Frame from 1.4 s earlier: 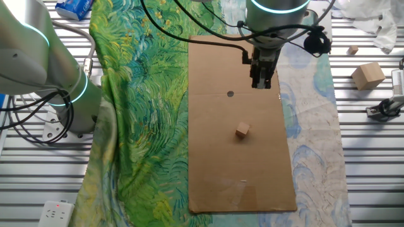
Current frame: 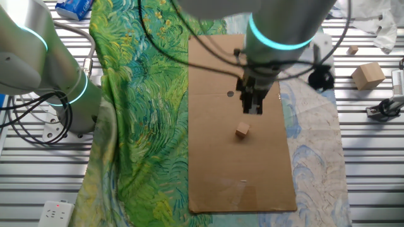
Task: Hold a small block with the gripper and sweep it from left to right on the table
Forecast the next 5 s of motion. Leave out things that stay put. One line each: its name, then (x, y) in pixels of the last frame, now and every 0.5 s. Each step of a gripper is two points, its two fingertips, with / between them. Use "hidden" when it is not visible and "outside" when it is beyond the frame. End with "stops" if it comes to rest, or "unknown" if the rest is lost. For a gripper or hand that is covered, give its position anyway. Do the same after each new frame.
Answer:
gripper: (245, 105)/(245, 105) (249, 114)/(249, 114) (250, 117)/(250, 117) (249, 116)/(249, 116) (250, 116)/(250, 116) (249, 116)/(249, 116) (249, 117)/(249, 117) (249, 121)/(249, 121) (250, 123)/(250, 123) stops

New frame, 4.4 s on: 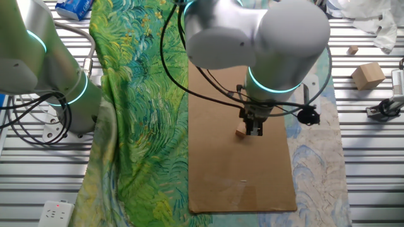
gripper: (248, 124)/(248, 124) (248, 125)/(248, 125) (247, 126)/(247, 126) (247, 123)/(247, 129) (248, 116)/(247, 135) (248, 117)/(246, 135) (247, 121)/(246, 133) (247, 123)/(246, 132) (247, 123)/(246, 131) stops

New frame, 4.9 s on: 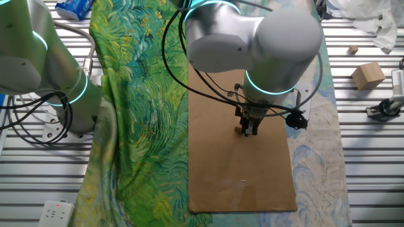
small wooden block: (241, 126) (243, 119) (247, 111) (250, 103) (252, 95) (253, 93) (255, 90) (258, 86) stops
gripper: (246, 121)/(245, 129) (249, 115)/(247, 123) (250, 107)/(249, 114) (255, 99)/(254, 107) (258, 92)/(256, 99) (259, 88)/(257, 95) (260, 86)/(259, 93) (263, 82)/(262, 89) stops

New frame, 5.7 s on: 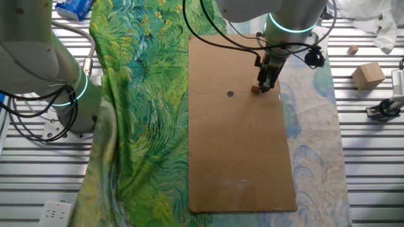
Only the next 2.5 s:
gripper: (263, 82)/(261, 89) (262, 82)/(261, 89) (264, 76)/(261, 93) (268, 67)/(264, 92) (268, 70)/(266, 91) (267, 77)/(265, 89)

